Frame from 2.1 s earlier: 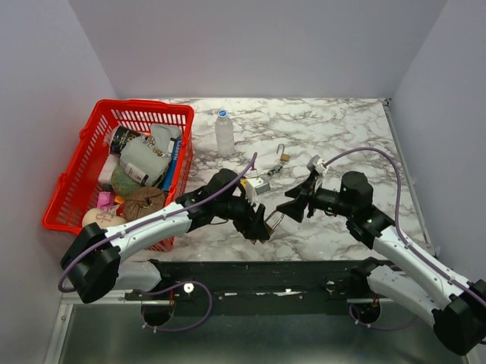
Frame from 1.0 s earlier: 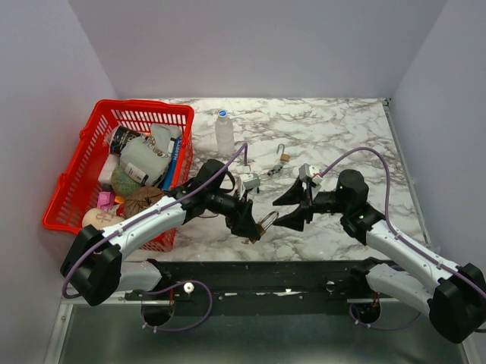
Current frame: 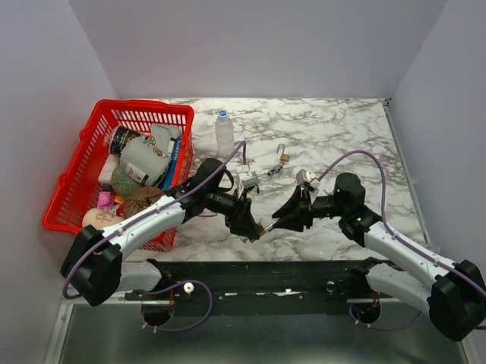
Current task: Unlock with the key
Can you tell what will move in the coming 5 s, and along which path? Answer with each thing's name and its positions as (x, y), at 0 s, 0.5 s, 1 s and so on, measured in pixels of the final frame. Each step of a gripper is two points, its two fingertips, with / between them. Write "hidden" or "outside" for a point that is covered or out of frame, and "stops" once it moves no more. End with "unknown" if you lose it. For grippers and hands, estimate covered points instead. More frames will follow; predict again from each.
large brass padlock: (261, 228) (263, 229) (268, 227) (273, 221) (277, 222) (284, 217) (284, 215) (284, 215) (282, 215) (280, 216) (286, 210)
robot's left gripper: (258, 226)/(261, 236) (254, 222)/(260, 232) (252, 217)/(265, 229) (255, 219)/(271, 227) (265, 215)/(281, 220) (273, 210)/(292, 214) (272, 193)/(295, 202) (218, 149)/(242, 157) (208, 160)/(233, 168) stops
robot's right gripper: (273, 226)/(272, 217) (272, 221)/(272, 221) (274, 218)/(274, 218) (281, 210)/(287, 208) (291, 202)/(301, 201) (299, 203)/(309, 202) (298, 205)/(310, 206) (285, 214)/(302, 217) (275, 211)/(294, 216) (267, 210)/(288, 212) (271, 214)/(287, 213)

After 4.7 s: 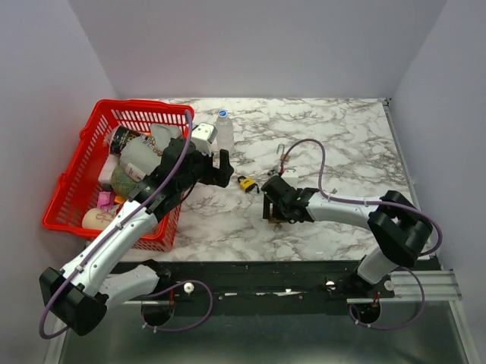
large brass padlock: (279, 216) (291, 205) (303, 195) (305, 182) (305, 169) (305, 158) stops
small silver keys on a ring: (330, 194) (330, 194) (330, 194) (330, 194) (330, 194) (330, 194) (330, 194) (330, 194) (330, 194) (330, 195) (317, 190)
robot's right gripper: (267, 213)/(288, 214) (271, 214)/(288, 213) (291, 196)/(308, 196) (299, 165)/(315, 166) (296, 155)/(312, 155) (296, 158)/(312, 158) (294, 154)/(313, 155) (315, 176)/(334, 179) (325, 190)/(338, 192) (331, 195)/(334, 195) (324, 185)/(324, 185)

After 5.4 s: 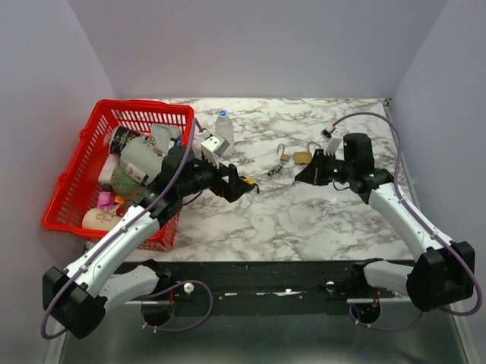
small silver keys on a ring: (295, 182) (280, 192) (280, 193) (282, 194) (284, 202) (275, 219) (271, 231) (270, 236) (269, 232) (273, 219) (276, 207)
robot's left gripper: (234, 171)/(251, 184) (265, 185)/(274, 201) (273, 192)/(279, 204) (278, 194)/(283, 203) (281, 203)/(281, 203) (272, 229)/(272, 229) (268, 239)/(268, 239) (268, 239)/(268, 239) (265, 227)/(269, 238) (261, 200)/(273, 205) (267, 206)/(280, 198)
robot's right gripper: (296, 178)/(296, 178) (281, 186)/(281, 186) (281, 188)/(281, 188) (281, 188)/(281, 188) (281, 190)/(281, 190) (284, 206)/(287, 199) (276, 228)/(278, 222) (269, 234)/(270, 229) (270, 230)/(270, 230) (277, 213)/(277, 213) (281, 204)/(281, 204)

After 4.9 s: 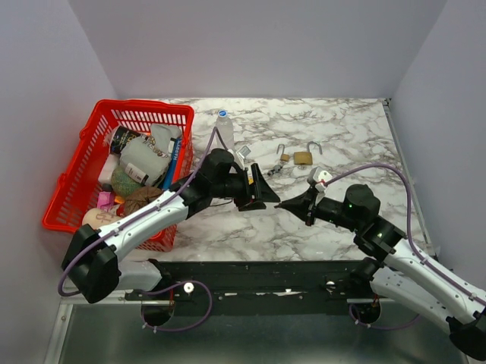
small silver keys on a ring: (276, 207) (275, 210) hidden hidden hidden hidden hidden hidden hidden hidden (253, 199)
robot's left gripper: (267, 205)/(280, 199) (269, 214)/(279, 199) (278, 211)/(283, 200) (278, 206)/(278, 206) (264, 196)/(264, 196) (258, 196)/(258, 196) (255, 194)/(255, 194) (254, 192)/(254, 192) (259, 195)/(259, 195) (237, 181)/(251, 191) (240, 184)/(248, 189)
robot's right gripper: (281, 203)/(281, 203) (278, 206)/(278, 206) (273, 208)/(273, 208) (269, 209)/(269, 209) (268, 213)/(282, 196) (257, 212)/(267, 199) (244, 213)/(247, 207) (244, 210)/(246, 205) (246, 205)/(246, 205) (250, 203)/(250, 203) (250, 204)/(250, 204)

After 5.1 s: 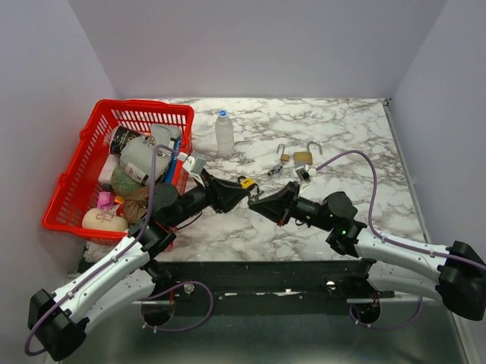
small silver keys on a ring: (253, 199) (253, 198) (252, 198) (251, 199) (251, 202) (250, 206) (250, 207) (251, 209) (254, 214) (254, 218) (254, 220)
robot's left gripper: (242, 184)/(249, 189) (248, 188)/(248, 189) (249, 191)/(249, 191) (245, 192)/(245, 192) (240, 192)/(249, 200) (245, 189)/(250, 194) (249, 192)/(249, 192) (248, 195)/(248, 195) (255, 202)/(255, 202) stops
robot's right gripper: (250, 204)/(250, 204) (250, 205)/(250, 205) (251, 205)/(251, 205) (252, 205)/(252, 205) (252, 204)/(252, 204) (252, 206)/(252, 206) (252, 206)/(252, 206) (272, 209)/(279, 195) (262, 216)/(267, 207) (254, 219)/(256, 212) (252, 214)/(252, 214)

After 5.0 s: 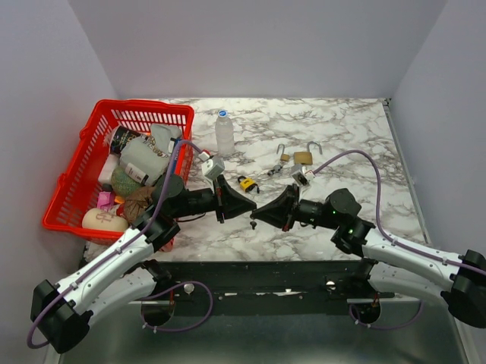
small silver keys on a ring: (254, 220) (254, 219) (253, 220) (279, 204) (294, 206) (295, 210) (296, 212) (296, 213) (296, 214) (294, 215) (292, 217)
robot's left gripper: (257, 204)/(257, 204) (257, 204)/(257, 204) (257, 202)/(257, 203) (252, 178)/(266, 187) (245, 184)/(269, 187) (240, 182)/(261, 181) (238, 182)/(258, 180) (238, 186)/(257, 184) (240, 183)/(256, 183) (244, 182)/(254, 182) (249, 180)/(260, 179)
robot's right gripper: (252, 214)/(252, 214) (252, 214)/(252, 213) (253, 214)/(253, 214) (282, 199)/(282, 199) (295, 201)/(295, 201) (296, 207)/(296, 207) (296, 209)/(296, 209) (297, 210)/(297, 210) (297, 210)/(297, 210) (296, 212)/(296, 212) (289, 217)/(289, 217)

